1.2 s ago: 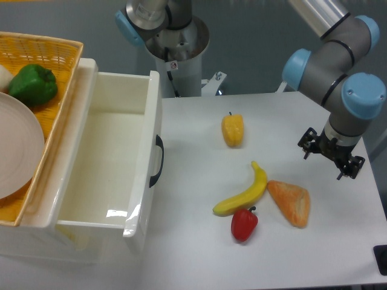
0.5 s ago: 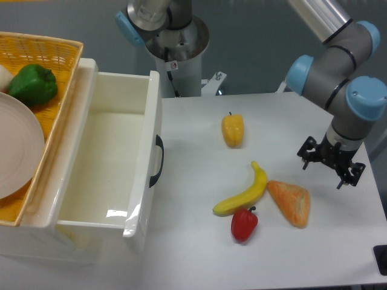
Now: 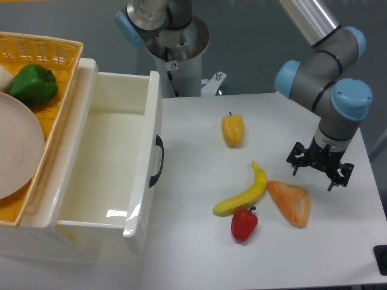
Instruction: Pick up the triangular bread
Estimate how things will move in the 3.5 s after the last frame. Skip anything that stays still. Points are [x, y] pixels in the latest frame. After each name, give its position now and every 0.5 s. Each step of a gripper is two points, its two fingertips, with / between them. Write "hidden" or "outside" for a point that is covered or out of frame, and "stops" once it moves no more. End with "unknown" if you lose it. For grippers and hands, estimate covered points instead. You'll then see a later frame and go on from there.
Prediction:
triangular bread: [291, 202] [291, 202] [291, 202] [298, 202] [306, 203] [325, 193] [343, 179] [349, 172]
gripper: [329, 187]/[297, 173] [327, 189]/[294, 180] [320, 194]/[289, 183] [309, 199]/[289, 189] [306, 194]/[303, 193] [326, 187]/[324, 186] [347, 167]/[346, 167] [352, 161]/[351, 160]

